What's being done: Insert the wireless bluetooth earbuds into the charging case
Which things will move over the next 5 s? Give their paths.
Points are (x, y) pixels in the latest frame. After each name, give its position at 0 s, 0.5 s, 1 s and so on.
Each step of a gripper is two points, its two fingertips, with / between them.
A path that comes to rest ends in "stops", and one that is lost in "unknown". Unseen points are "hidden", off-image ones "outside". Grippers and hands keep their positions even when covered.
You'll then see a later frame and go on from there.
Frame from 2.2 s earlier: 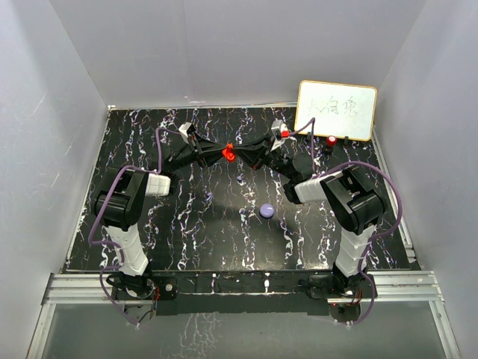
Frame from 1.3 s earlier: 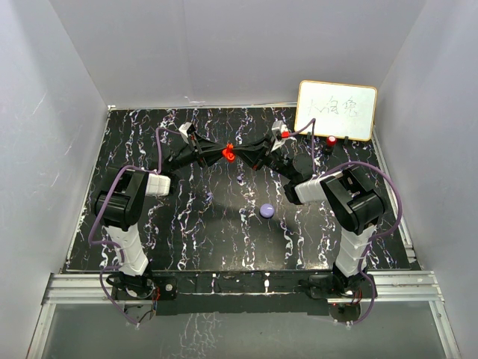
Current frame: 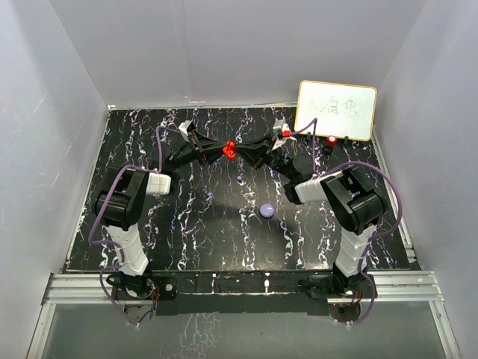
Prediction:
robot's right gripper: (233, 147)/(233, 147) (233, 145)/(233, 145) (233, 146)/(233, 145) (232, 146)/(233, 145) (232, 146)/(233, 145) (232, 146)/(234, 143) (235, 140)/(237, 137) (240, 126)/(243, 122) (236, 131)/(240, 129) (234, 144)/(238, 142) (235, 144)/(239, 142)

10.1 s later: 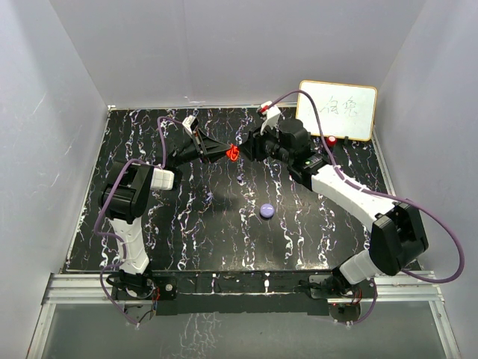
robot's right gripper: (238, 147)/(242, 145) (235, 152)/(239, 149) (236, 154)/(241, 151) (237, 153)/(241, 150) (241, 147)/(248, 144) (246, 176)/(262, 168) (233, 173)/(252, 160) (228, 164)/(248, 152) (230, 163)/(251, 152) (230, 159)/(251, 149) (240, 155)/(262, 147)

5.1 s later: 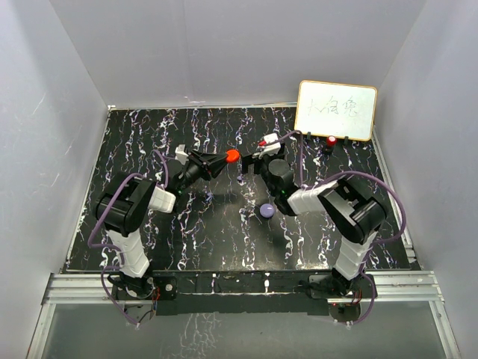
red charging case: (232, 156) (214, 161) (210, 162) (206, 163) (204, 166) stops
purple charging case: (267, 211) (267, 211) (267, 211) (267, 211) (267, 211) (267, 211) hidden hidden hidden (224, 176) (223, 178)
robot's left gripper: (228, 158)/(227, 155) (213, 166)/(213, 163) (207, 163)/(208, 160) (202, 162)/(203, 159) (194, 166)/(199, 157) (183, 152)/(190, 144) (186, 163)/(193, 155) (194, 166)/(201, 158) (205, 171)/(210, 165) (217, 180)/(222, 175) (218, 178)/(221, 174)
robot's right gripper: (242, 153)/(264, 146) (252, 150)/(276, 144) (255, 168)/(276, 162) (254, 195)/(274, 189) (254, 214)/(274, 208) (255, 216)/(274, 210) (261, 214)/(271, 210) (254, 211)/(263, 205) (235, 191)/(242, 182) (220, 180)/(225, 171) (220, 183)/(224, 173)

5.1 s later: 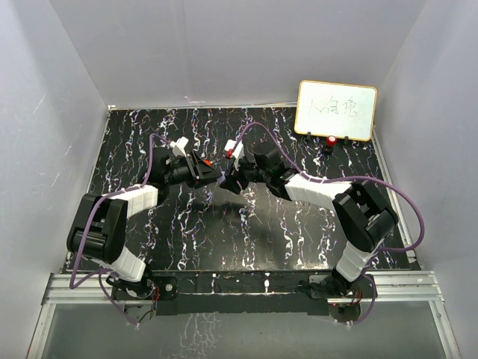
robot's left gripper: (219, 178)/(222, 175) (222, 178)/(224, 176) (222, 178)/(223, 176) (221, 175)/(223, 174) (222, 174)/(224, 172) (225, 172)/(226, 171) (228, 176)/(229, 175) (229, 177)/(230, 176) (229, 178)/(231, 175) (229, 177)/(231, 175) (227, 174)/(228, 172)
robot's right gripper: (220, 184)/(224, 174) (218, 182)/(222, 173) (219, 182)/(222, 173) (234, 170)/(244, 158) (235, 165)/(247, 153) (229, 183)/(238, 168) (224, 184)/(231, 169) stops

